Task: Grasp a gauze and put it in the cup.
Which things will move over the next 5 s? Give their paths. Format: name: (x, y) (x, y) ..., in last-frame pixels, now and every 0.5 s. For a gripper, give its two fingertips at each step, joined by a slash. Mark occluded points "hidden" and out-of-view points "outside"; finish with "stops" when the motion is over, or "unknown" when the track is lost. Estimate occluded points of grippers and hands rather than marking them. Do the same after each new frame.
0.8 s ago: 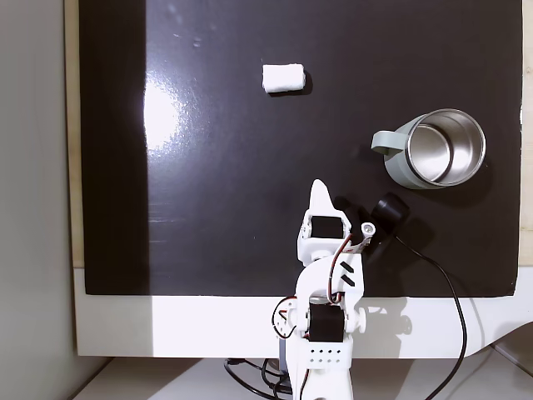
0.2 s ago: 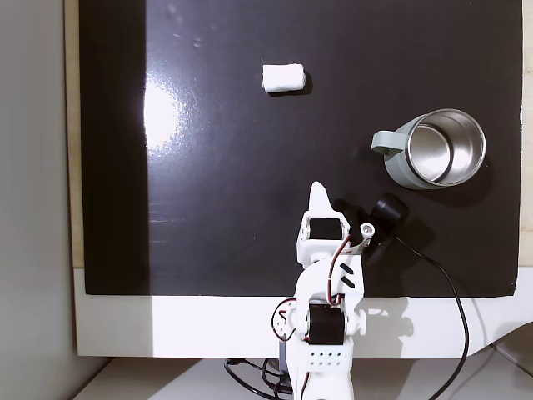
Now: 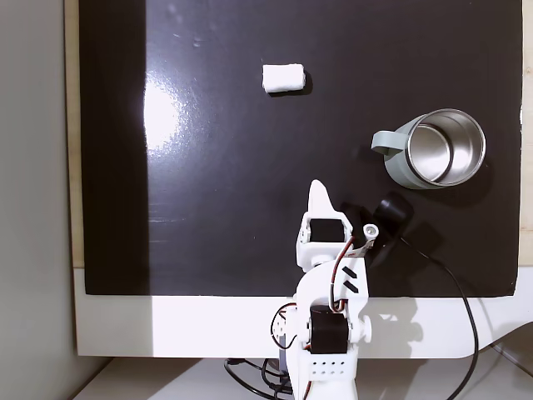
white gauze roll: (284, 78) (284, 78) (284, 78) hidden hidden hidden hidden hidden (353, 65) (406, 105) (459, 147)
gripper: (317, 181)/(317, 181) (297, 147)/(299, 141) (287, 124)/(294, 87) (284, 104)/(292, 65) (286, 104)/(293, 67) (284, 103)/(289, 68) (280, 102)/(281, 95) (271, 91)/(272, 85) (333, 72)/(336, 64) (472, 123)/(478, 117) (460, 159)/(465, 154)

